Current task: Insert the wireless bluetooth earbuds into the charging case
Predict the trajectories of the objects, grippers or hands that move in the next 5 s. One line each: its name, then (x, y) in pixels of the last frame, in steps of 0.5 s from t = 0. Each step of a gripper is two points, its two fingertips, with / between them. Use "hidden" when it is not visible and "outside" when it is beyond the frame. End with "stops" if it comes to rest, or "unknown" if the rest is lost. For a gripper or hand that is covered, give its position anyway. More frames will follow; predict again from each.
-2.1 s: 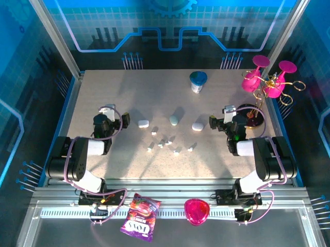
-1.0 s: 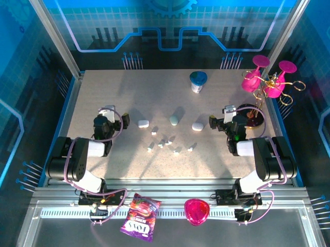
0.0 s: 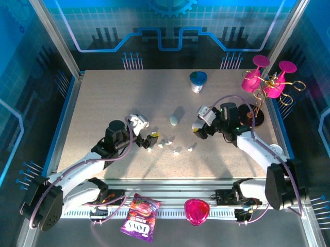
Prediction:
white oval charging case: (197, 127) (197, 127) (197, 127) (197, 126) (196, 125) (187, 125) (178, 131) (174, 131) stops
robot's left gripper: (145, 120)/(158, 133) (148, 122)/(160, 136) (148, 122)/(159, 136) (148, 122)/(159, 136) (148, 122)/(160, 136) (160, 121)/(167, 137) (170, 122)/(172, 141) (172, 125)/(173, 138) (173, 127)/(173, 138) (173, 129)/(173, 138) (173, 130)/(173, 137)
robot's right gripper: (195, 129)/(205, 113) (199, 134)/(203, 122) (198, 132)/(201, 122) (198, 132)/(200, 126) (199, 128)/(200, 123) (189, 132)/(190, 125) (180, 134)/(180, 128) (177, 135)/(177, 128) stops

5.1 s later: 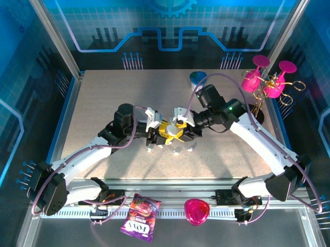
white oval charging case: (172, 131) (173, 132) (173, 132) (173, 131) (173, 130) (173, 129) (172, 123) (170, 123) stops
robot's left gripper: (173, 130)/(173, 137) (173, 131)/(173, 137) (173, 131)/(173, 137) (173, 130)/(173, 137) (173, 130)/(173, 136) (174, 131)/(173, 137) (172, 124)/(172, 130) (169, 122)/(170, 129) stops
robot's right gripper: (176, 137)/(176, 129) (177, 136)/(177, 122) (178, 137)/(178, 118) (177, 135)/(179, 118) (179, 132)/(182, 114) (180, 126)/(187, 106) (196, 114)/(208, 106) (192, 138)/(205, 140) (188, 148)/(197, 151) (190, 147)/(194, 149) (191, 148)/(193, 149)

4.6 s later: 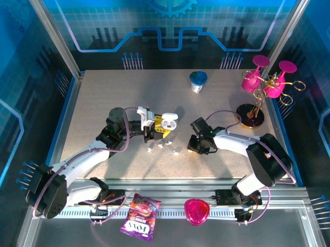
white oval charging case: (169, 122) (169, 122) (172, 123) (174, 122) (174, 121) (174, 121) (174, 121) (174, 121) (174, 120) (168, 114) (165, 114)
white earbud: (190, 150) (190, 150) hidden hidden hidden hidden hidden hidden hidden (170, 116) (167, 117)
robot's left gripper: (169, 123)/(170, 130) (169, 123)/(170, 130) (171, 124)/(172, 130) (173, 124)/(174, 130) (174, 123)/(175, 128) (174, 123)/(175, 128) (174, 123)/(175, 128) (174, 123)/(175, 128) (174, 122)/(175, 128) (168, 115)/(170, 121) (164, 115)/(166, 121)
robot's right gripper: (191, 148)/(194, 149) (192, 148)/(193, 149) (197, 133)/(199, 134) (190, 120)/(192, 120) (183, 118)/(184, 118) (181, 120)/(182, 120) (180, 120)/(182, 120) (178, 121)/(181, 120) (174, 122)/(185, 120) (193, 125)/(204, 126) (176, 147)/(186, 149)

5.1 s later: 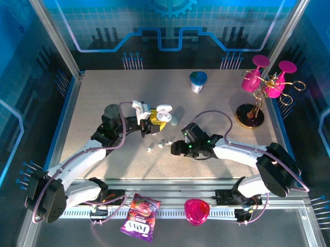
white oval charging case: (164, 114) (164, 115) (163, 116) (163, 116) (161, 115) (160, 114) (159, 114) (158, 113) (157, 113) stops
white earbud: (167, 117) (166, 118) (166, 119) (166, 119) (164, 118) (163, 117) (162, 117) (161, 116) (160, 116) stops
robot's left gripper: (164, 115)/(166, 122) (164, 117)/(165, 123) (163, 117)/(165, 123) (163, 117)/(164, 124) (161, 117)/(163, 123) (161, 117)/(163, 123) (161, 117)/(163, 123) (158, 114)/(160, 120) (156, 114)/(159, 120) stops
robot's right gripper: (173, 151)/(183, 152) (170, 155)/(179, 156) (169, 152)/(177, 153) (168, 148)/(174, 149) (161, 148)/(167, 147) (161, 154)/(168, 151) (165, 155)/(172, 152) (172, 154)/(179, 152) (175, 147)/(182, 146) (174, 147)/(179, 146) (175, 149)/(178, 148)

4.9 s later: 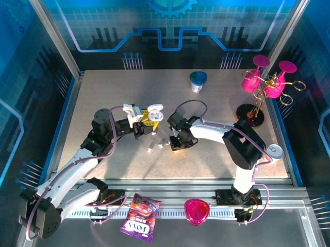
white oval charging case: (156, 114) (156, 114) (162, 113) (170, 116) (173, 117) hidden hidden hidden (174, 115) (174, 119) (174, 121)
white earbud: (158, 117) (159, 117) (166, 116) hidden hidden hidden hidden hidden hidden (177, 122) (177, 125)
white earbud: (175, 149) (176, 149) hidden hidden hidden hidden hidden hidden (171, 116) (171, 121) (172, 124)
robot's left gripper: (155, 115)/(158, 121) (156, 115)/(158, 122) (162, 115)/(165, 120) (170, 119)/(173, 125) (173, 119)/(175, 124) (173, 118)/(176, 124) (173, 118)/(176, 123) (173, 117)/(176, 123) (173, 116)/(176, 122) (174, 122)/(176, 129) (174, 121)/(176, 127)
robot's right gripper: (175, 149)/(178, 148) (176, 146)/(179, 146) (187, 130)/(190, 129) (180, 116)/(183, 115) (175, 117)/(178, 116) (172, 116)/(174, 115) (170, 116)/(175, 114) (168, 116)/(174, 115) (176, 117)/(185, 115) (185, 107)/(195, 107) (179, 112)/(188, 111)

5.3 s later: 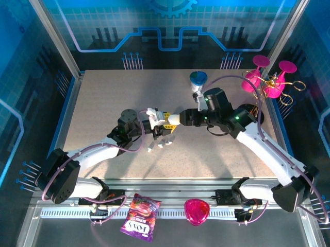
white oval charging case: (174, 120) (175, 114) (175, 112) (177, 112) (181, 108) (188, 109) (195, 110) hidden hidden hidden hidden
robot's left gripper: (174, 118)/(176, 125) (175, 114)/(177, 120) (176, 111)/(178, 117) (173, 111)/(177, 122) (159, 118)/(169, 134) (156, 120)/(167, 134) (155, 120)/(166, 134) (143, 115)/(157, 123) (139, 117)/(153, 122) stops
robot's right gripper: (181, 117)/(191, 117) (179, 114)/(182, 119) (176, 110)/(177, 113) (180, 112)/(180, 115) (181, 106)/(184, 108) (188, 106)/(191, 108) (194, 106)/(201, 111) (189, 108)/(202, 108) (172, 123)/(182, 120) (171, 123)/(179, 120) (172, 123)/(178, 121)

